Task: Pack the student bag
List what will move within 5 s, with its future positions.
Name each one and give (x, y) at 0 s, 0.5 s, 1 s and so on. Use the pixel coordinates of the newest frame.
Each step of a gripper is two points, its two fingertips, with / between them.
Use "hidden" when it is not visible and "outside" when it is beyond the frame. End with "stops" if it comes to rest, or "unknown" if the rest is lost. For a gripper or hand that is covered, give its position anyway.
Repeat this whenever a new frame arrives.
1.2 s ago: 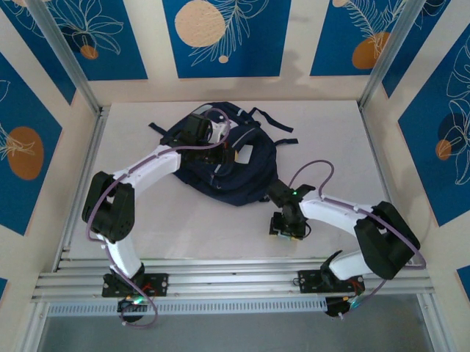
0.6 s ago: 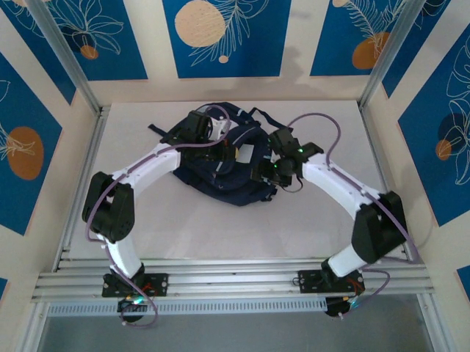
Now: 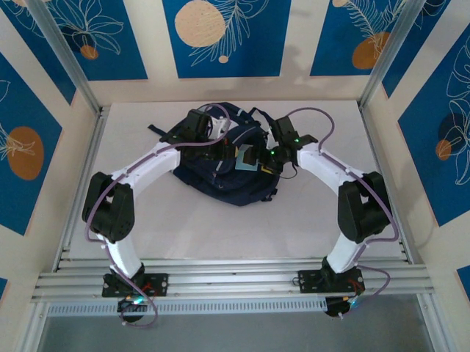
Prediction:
navy blue backpack: (223, 155) (224, 155) (224, 155) (224, 155) (224, 152) (223, 150) (224, 147) (227, 146) (238, 151) (246, 154) (246, 154)
left gripper: (238, 151)/(236, 153) (239, 152)/(237, 155) (238, 150)/(226, 154) (215, 159)/(206, 164) (211, 162)/(205, 166) (211, 164)/(209, 166) (215, 162)/(213, 164) (219, 158)/(217, 160) (216, 150)/(214, 152) (213, 152)/(209, 156) (217, 166)/(212, 169)
right gripper: (244, 156)/(263, 169) (241, 161)/(257, 166) (250, 159)/(263, 169) (225, 182)/(237, 190) (218, 186)/(226, 191) (216, 185)/(219, 187) (229, 184)/(232, 186) (253, 173)/(256, 175) (238, 175)/(242, 177) (221, 180)/(227, 181) (221, 183)/(229, 183)

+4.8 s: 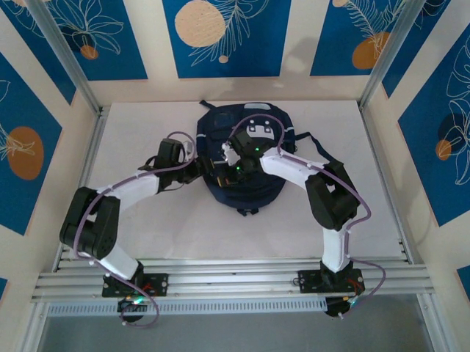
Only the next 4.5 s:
navy blue backpack: (245, 154) (246, 155) (246, 155) (245, 155) (235, 148) (233, 148) (231, 150) stops
left gripper: (213, 164)/(206, 168) (224, 168)/(222, 170) (222, 169)/(220, 172) (219, 166)/(217, 169) (218, 165)/(216, 167) (216, 167)/(213, 169) (212, 165)/(207, 167) (188, 168)/(193, 171) (151, 176)/(177, 178) (128, 181)/(167, 183)
right gripper: (219, 182)/(226, 183) (225, 185)/(233, 185) (259, 188)/(262, 188) (285, 174)/(287, 175) (278, 151)/(281, 153) (271, 146)/(276, 149) (280, 151)/(284, 154) (288, 159)/(293, 163) (291, 167)/(300, 173) (293, 172)/(304, 180)

